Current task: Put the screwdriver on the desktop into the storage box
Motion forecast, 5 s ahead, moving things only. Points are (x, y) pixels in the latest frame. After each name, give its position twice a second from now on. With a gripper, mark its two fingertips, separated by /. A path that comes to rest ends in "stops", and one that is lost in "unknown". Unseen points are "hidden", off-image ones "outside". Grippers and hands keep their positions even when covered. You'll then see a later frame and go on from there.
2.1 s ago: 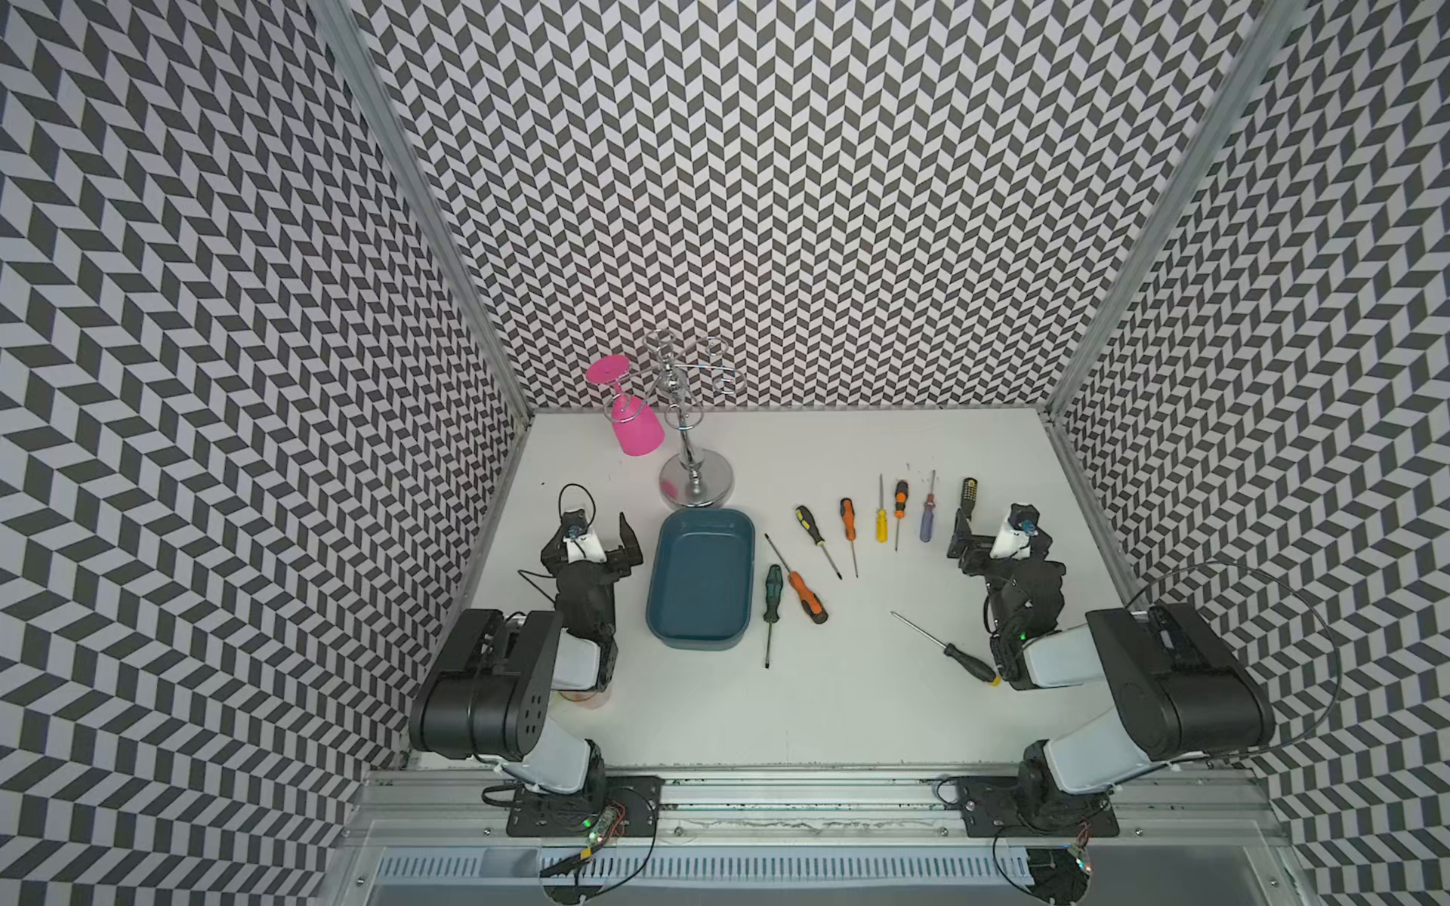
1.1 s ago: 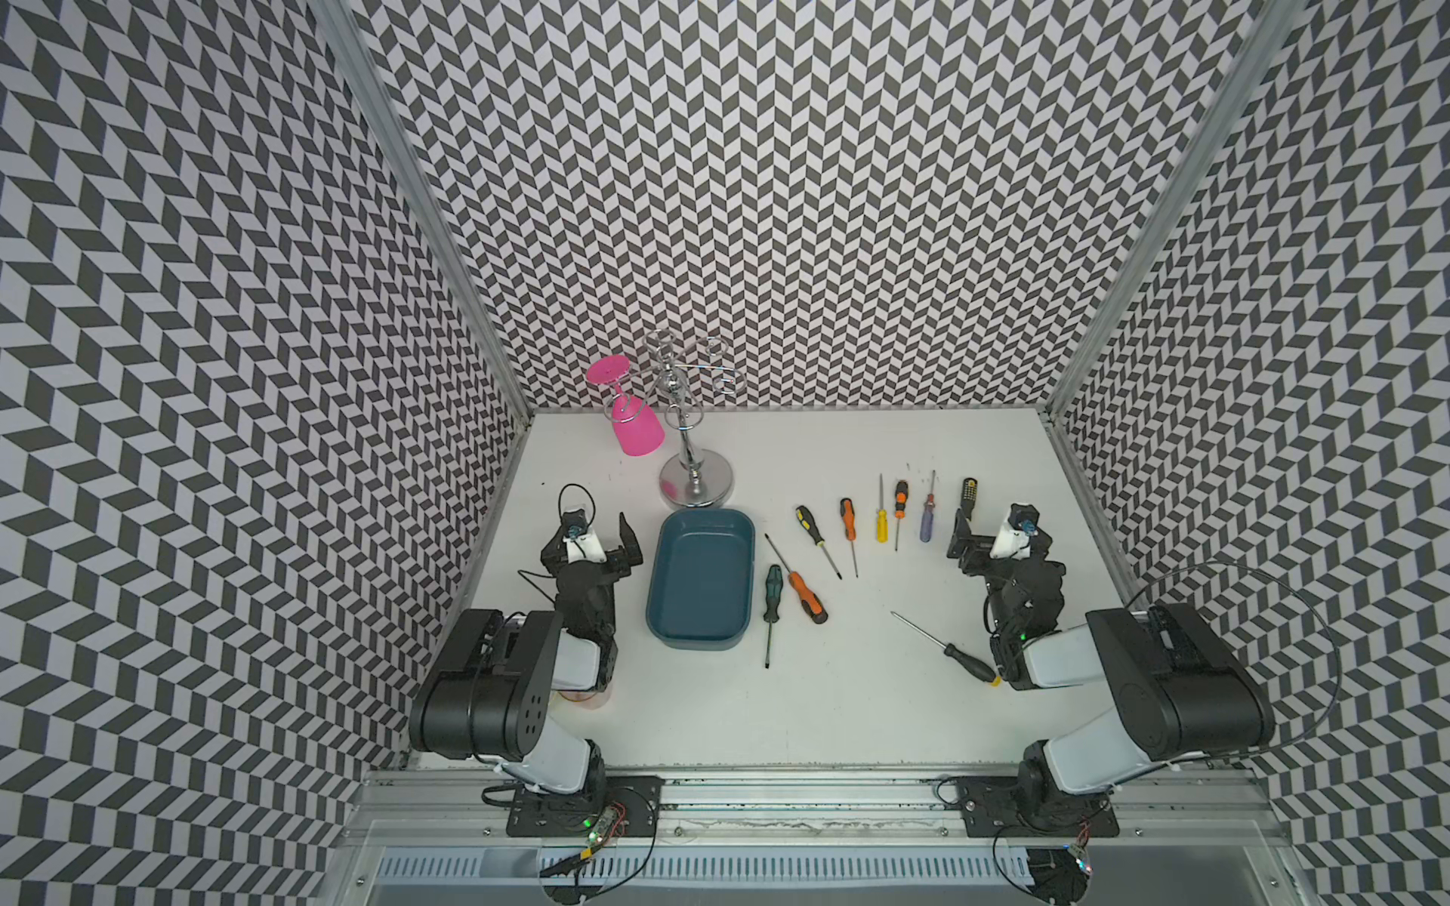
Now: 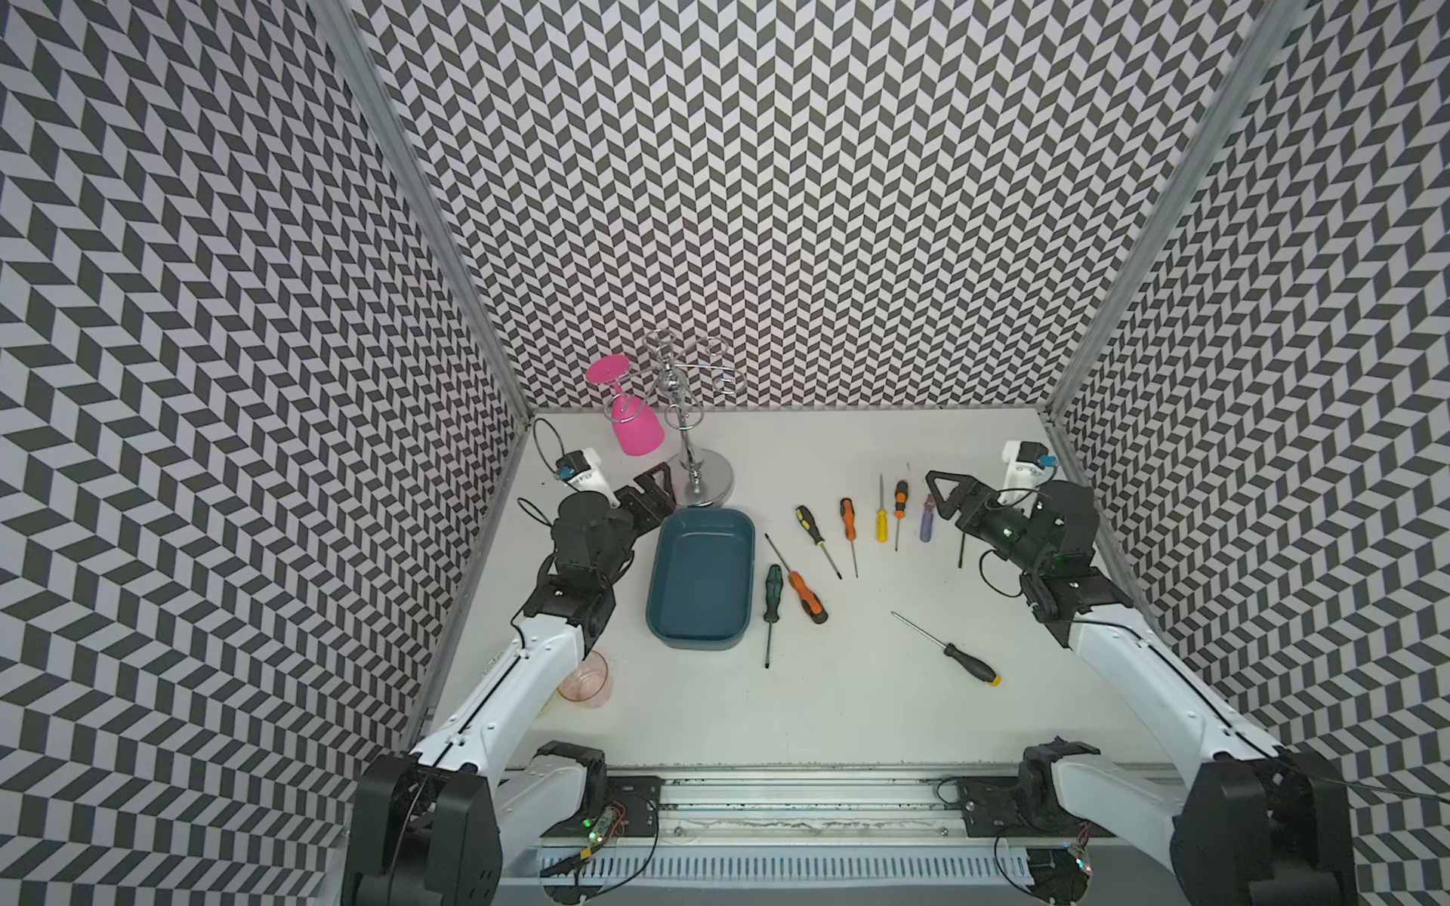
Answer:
green and black screwdriver: (770, 609) (770, 609) (770, 609) (771, 609) (773, 609) (772, 594) (771, 579) (770, 566) hidden hidden hidden
robot's left gripper: (632, 488)/(667, 467) (766, 559)/(797, 557) (779, 589)/(816, 590) (768, 595)/(802, 595) (767, 606)/(796, 606) (780, 607)/(792, 607) (789, 588)/(802, 589) (760, 546)/(773, 548) (728, 545)/(741, 547) (723, 558)/(736, 560) (725, 573)/(738, 575)
robot's right gripper: (928, 475)/(954, 489) (896, 543)/(921, 551) (898, 561)/(923, 568) (898, 570)/(924, 577) (898, 574)/(924, 581) (898, 578)/(923, 586) (898, 578)/(923, 585) (897, 578)/(922, 585) (893, 583)/(918, 591) stops

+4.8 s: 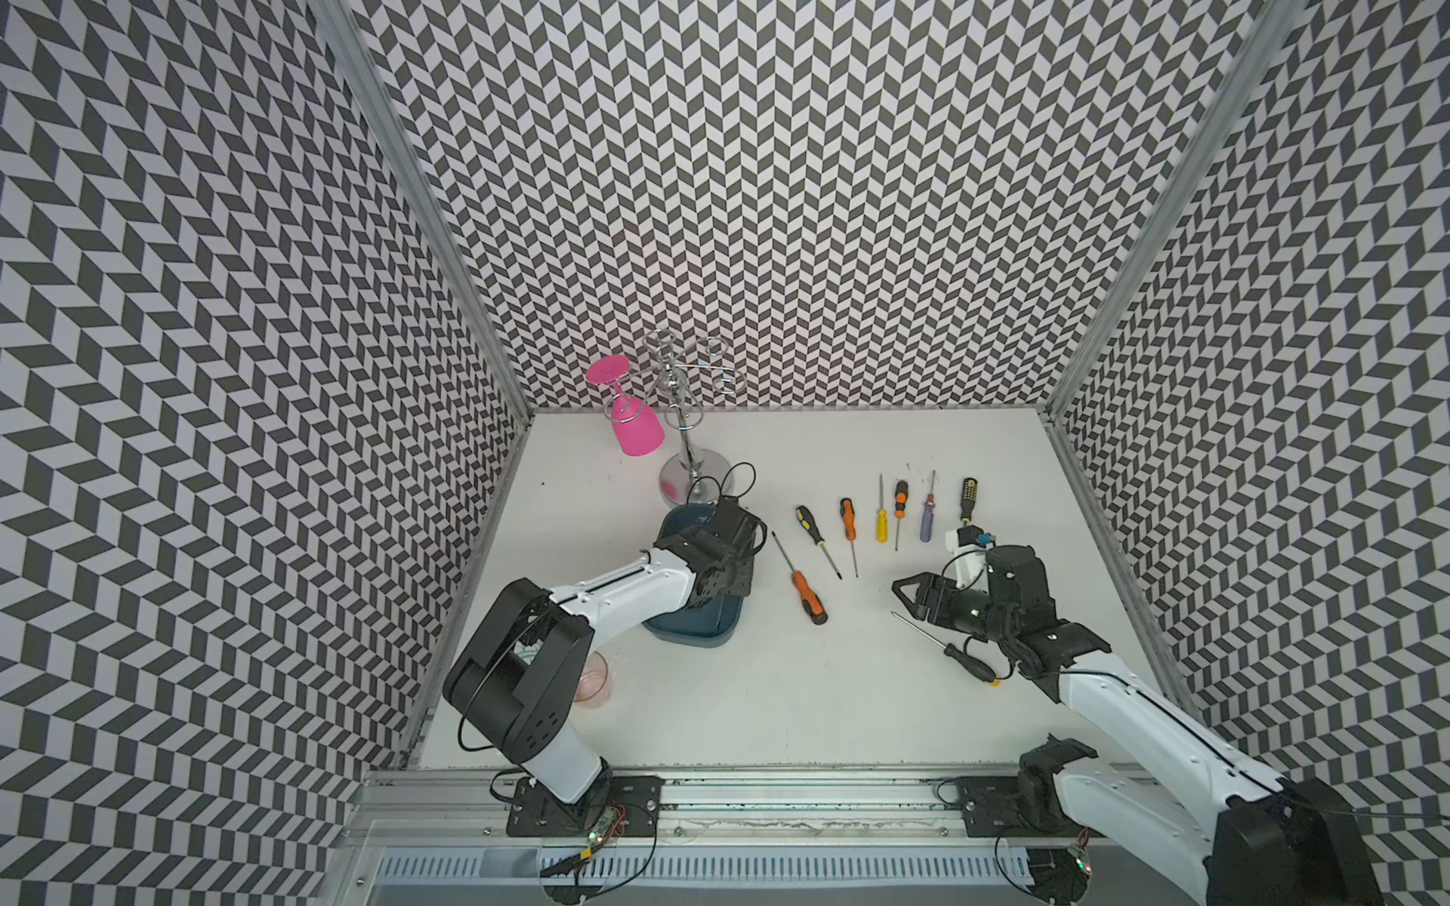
robot's left gripper: (723, 569)/(736, 571) (725, 573)/(739, 575) (721, 574)/(745, 576) (720, 566)/(744, 567) (724, 553)/(751, 554) (772, 574)/(803, 576) (798, 600)/(829, 599) (805, 600)/(833, 596) (802, 594)/(830, 591) (792, 588)/(818, 584) (796, 580)/(815, 578)

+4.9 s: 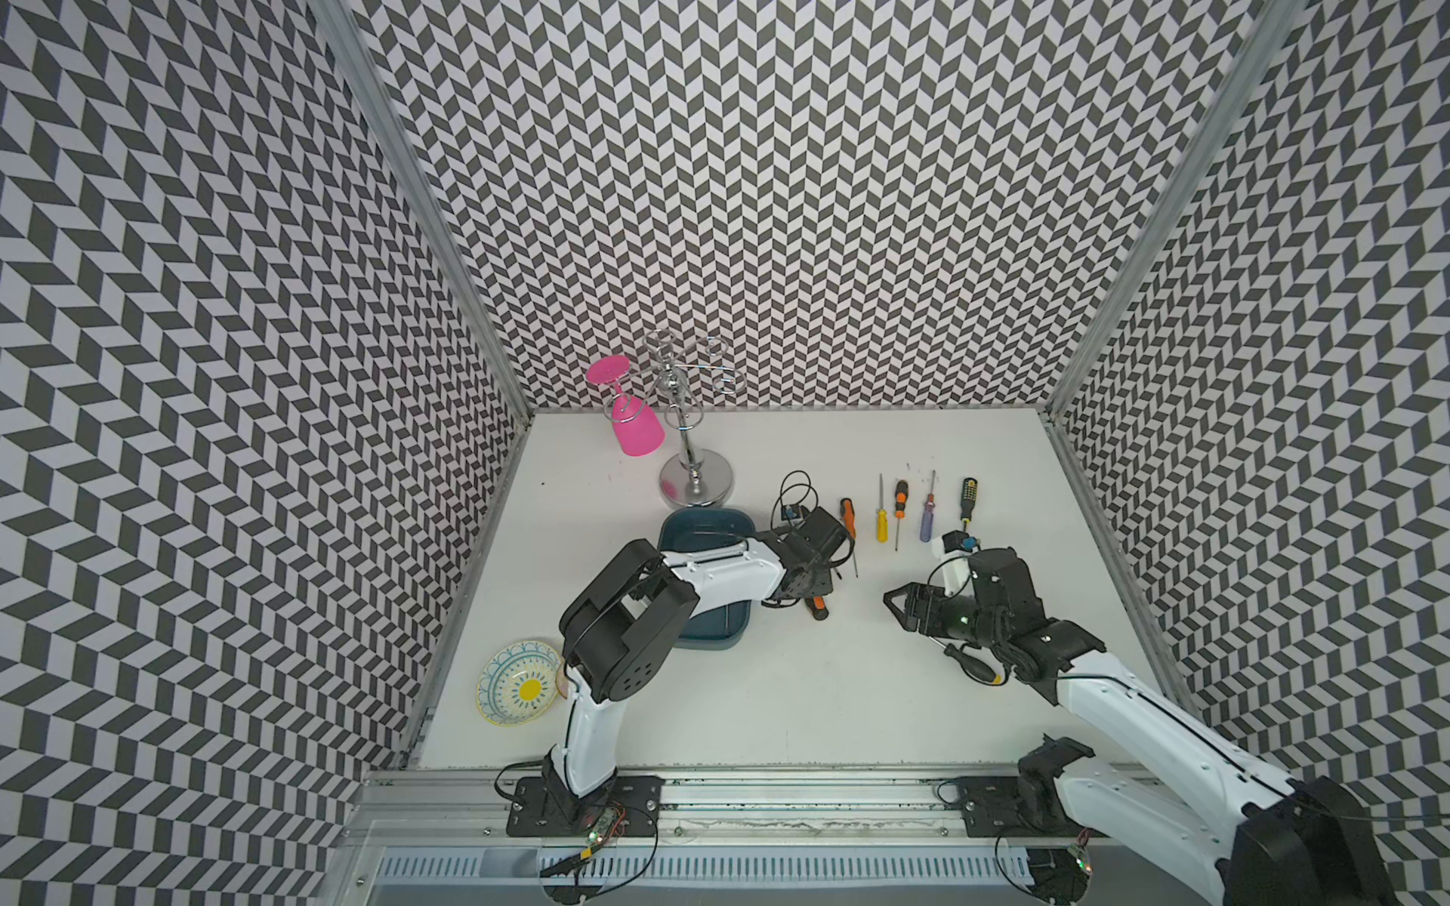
large orange and black screwdriver: (804, 582) (804, 582) (810, 588) (807, 585) (769, 571) (731, 562) (716, 575) stops
robot's left gripper: (795, 580)/(816, 577) (799, 580)/(811, 579) (803, 585)/(816, 585) (807, 577)/(820, 579) (766, 557)/(779, 558) (725, 549)/(738, 549) (706, 567)/(718, 568) (700, 570)/(712, 570) (703, 571)/(715, 571) stops
robot's right gripper: (884, 598)/(915, 603) (883, 596)/(913, 602) (882, 595)/(913, 601) (868, 603)/(896, 604) (833, 609)/(858, 602) stops

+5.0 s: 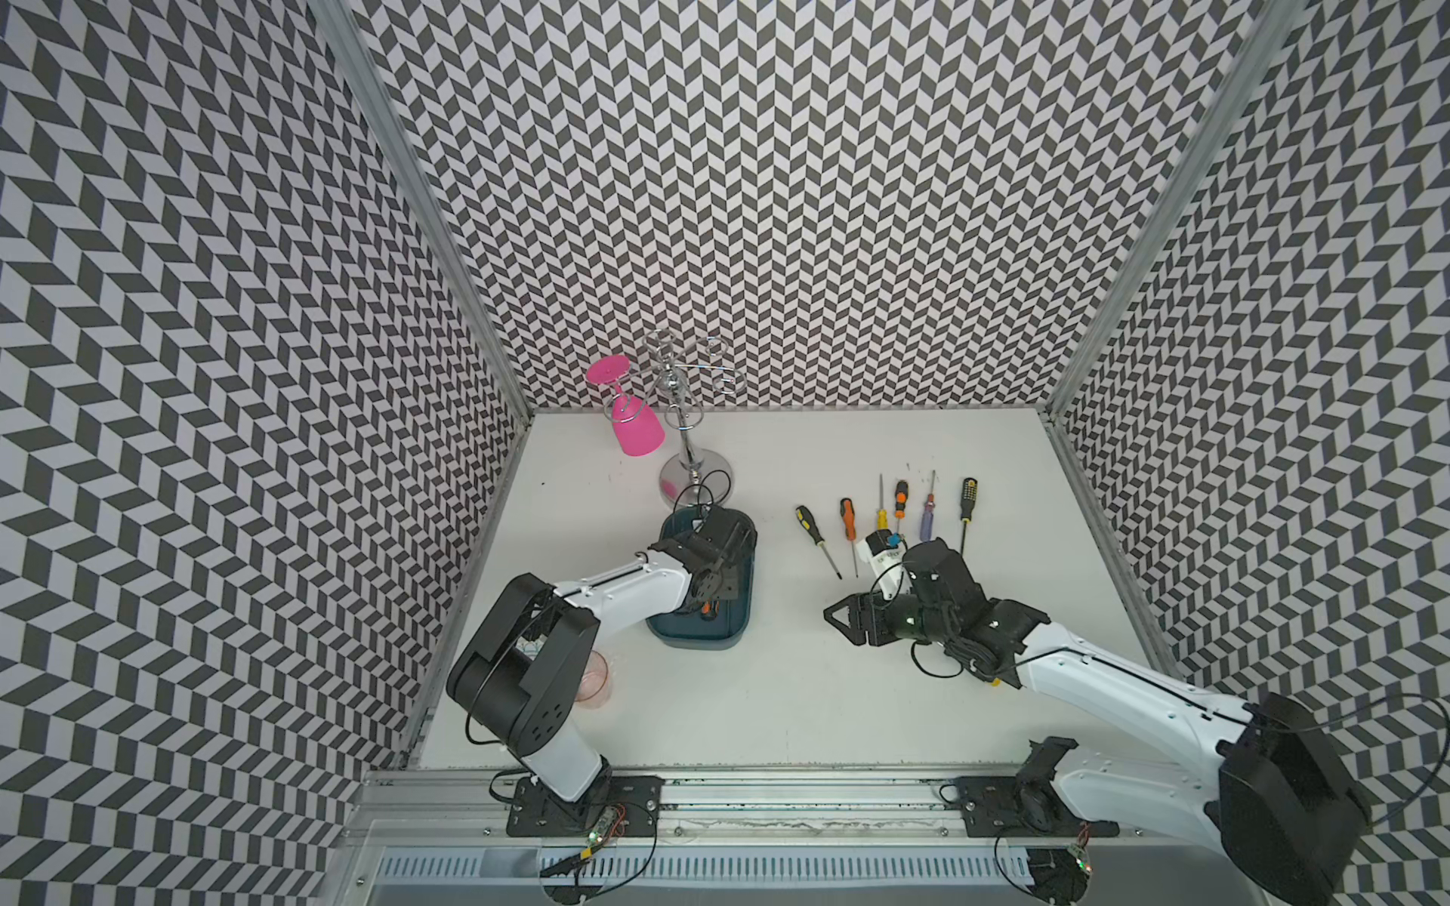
robot's left gripper: (700, 579)/(721, 578) (704, 590)/(716, 590) (701, 592)/(726, 592) (704, 579)/(731, 578) (720, 584)/(749, 582) (711, 602)/(740, 599) (706, 604)/(735, 600) (703, 607)/(733, 603) (704, 609)/(733, 604) (708, 599)/(740, 594) (732, 567)/(763, 564)
robot's right gripper: (824, 615)/(852, 609) (824, 614)/(852, 609) (823, 612)/(851, 606) (827, 611)/(856, 605) (836, 593)/(870, 587) (812, 551)/(842, 546) (807, 532)/(831, 529) (808, 541)/(828, 537) (810, 540)/(819, 539) (816, 555)/(824, 554) (806, 560)/(812, 559)

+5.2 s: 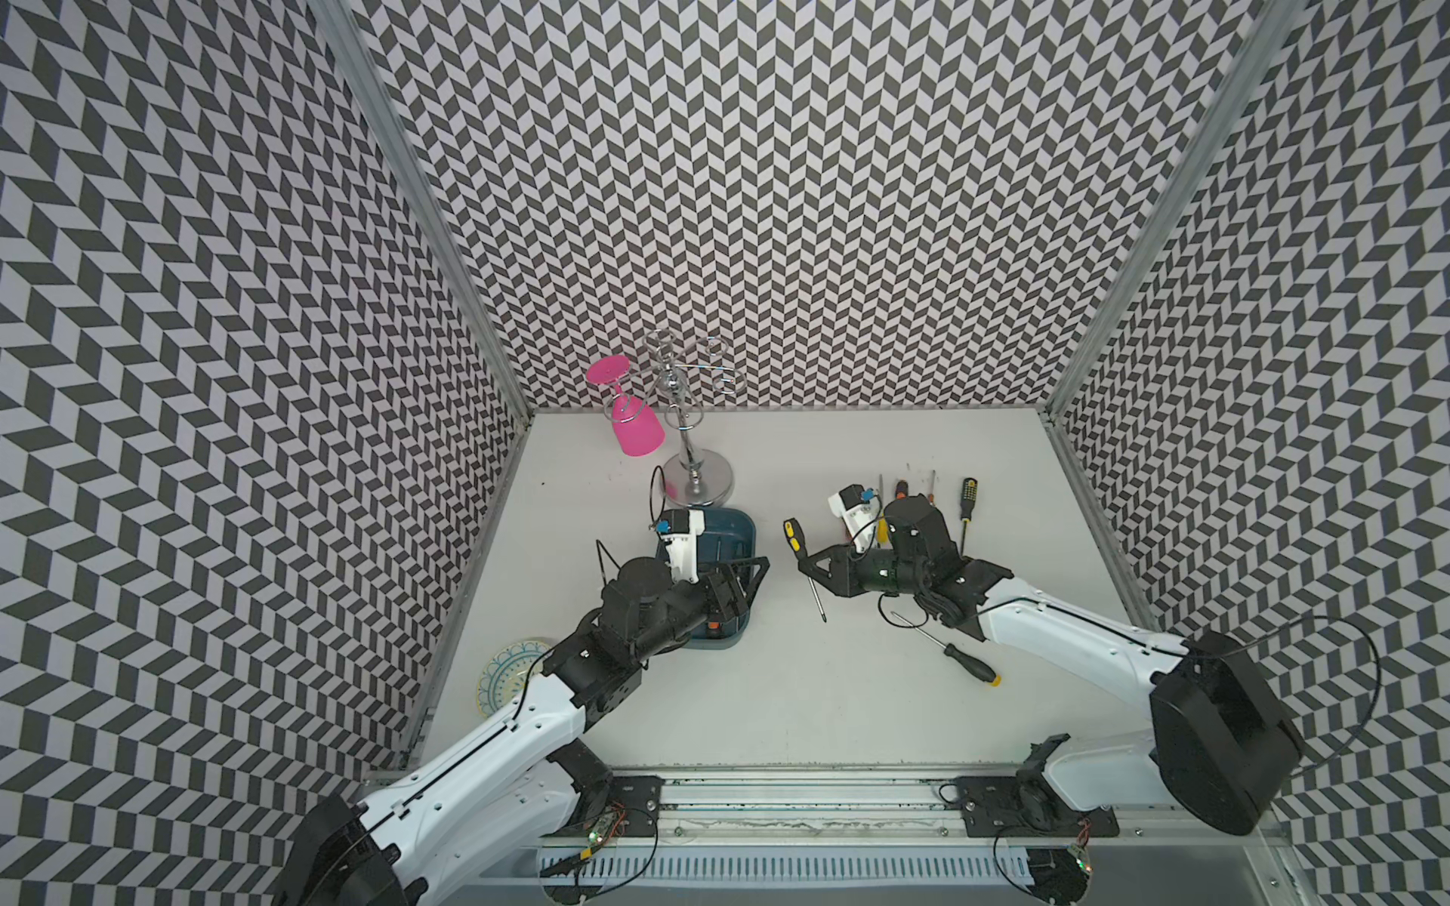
black and yellow screwdriver: (802, 559) (793, 571) (783, 582) (778, 588) (772, 586) (745, 571) (719, 556) (707, 560) stops
robot's left gripper: (741, 564)/(768, 562) (756, 561)/(777, 561) (764, 563)/(780, 563) (774, 563)/(782, 563) (772, 564)/(781, 565) (753, 554)/(764, 553) (717, 538)/(730, 536) (692, 529)/(706, 529) (693, 555)/(707, 556) stops
robot's right gripper: (799, 566)/(804, 565) (784, 586)/(788, 585) (777, 592)/(780, 590) (777, 594)/(779, 592) (775, 596)/(782, 591) (788, 606)/(798, 601) (797, 612)/(808, 606) (803, 619)/(815, 613) (803, 619)/(815, 614) (804, 618)/(817, 613) (810, 611)/(826, 606)

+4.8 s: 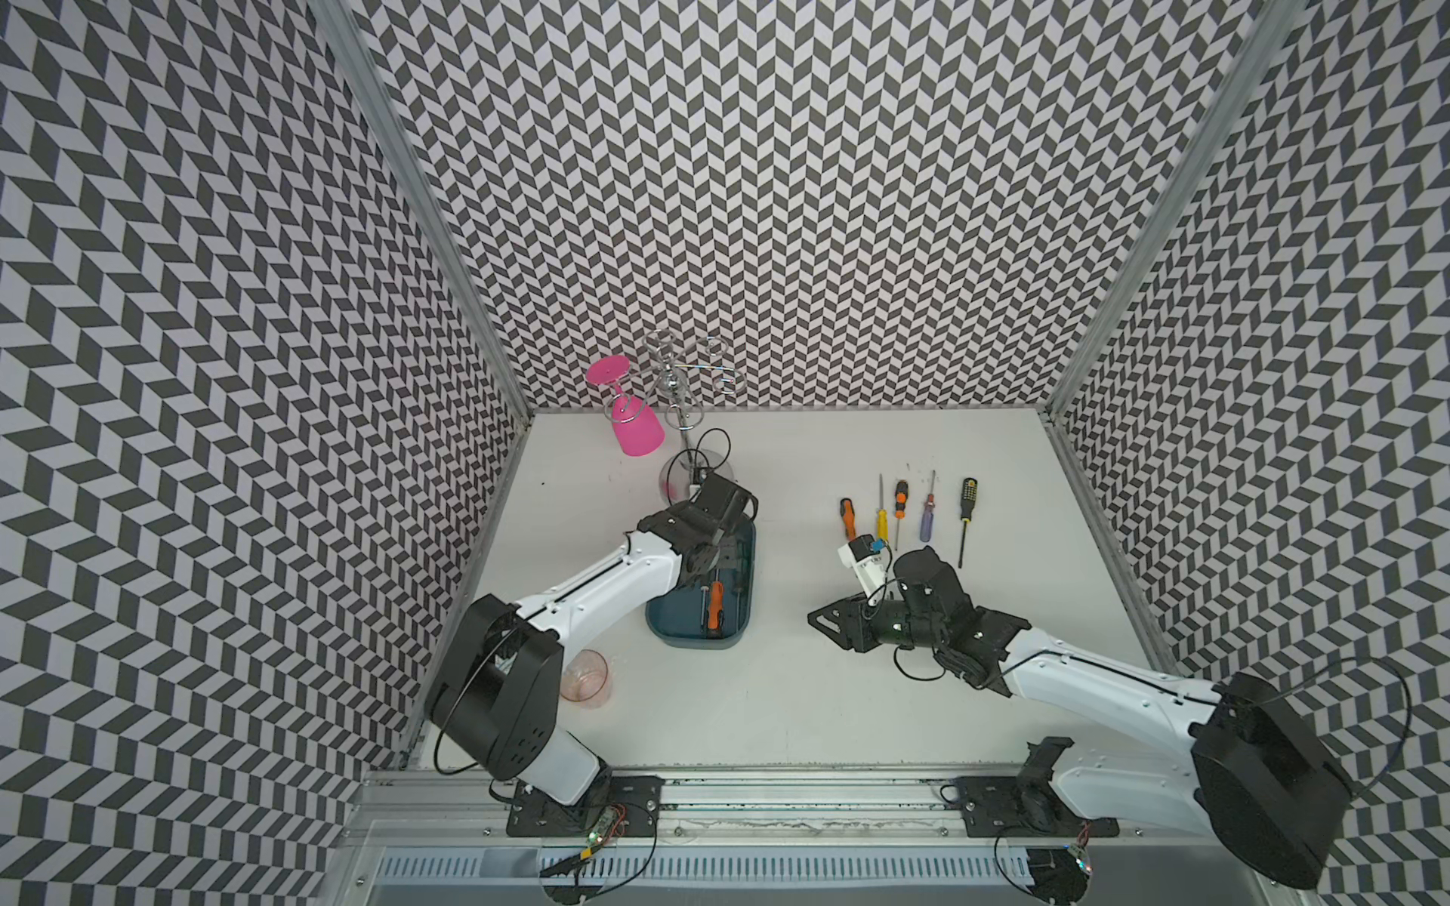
small orange screwdriver: (850, 528) (850, 528) (850, 528) (850, 528) (850, 528) (850, 528) (850, 529) (850, 532) (851, 542) (847, 552) (836, 563)
robot's left gripper: (693, 543)/(719, 543) (688, 557)/(719, 555) (714, 577)/(743, 576) (743, 589)/(770, 591) (754, 594)/(782, 597) (752, 594)/(780, 596) (748, 595)/(776, 596) (748, 595)/(776, 596) (746, 595)/(774, 596) (745, 582)/(776, 581) (773, 562)/(799, 563)
robot's right gripper: (808, 619)/(822, 614) (820, 593)/(841, 589) (840, 582)/(866, 580) (843, 557)/(877, 558) (841, 536)/(875, 539) (839, 510)/(869, 514) (838, 519)/(863, 522) (842, 528)/(862, 530) (845, 532)/(854, 533) (843, 549)/(851, 549) (833, 568)/(837, 567)

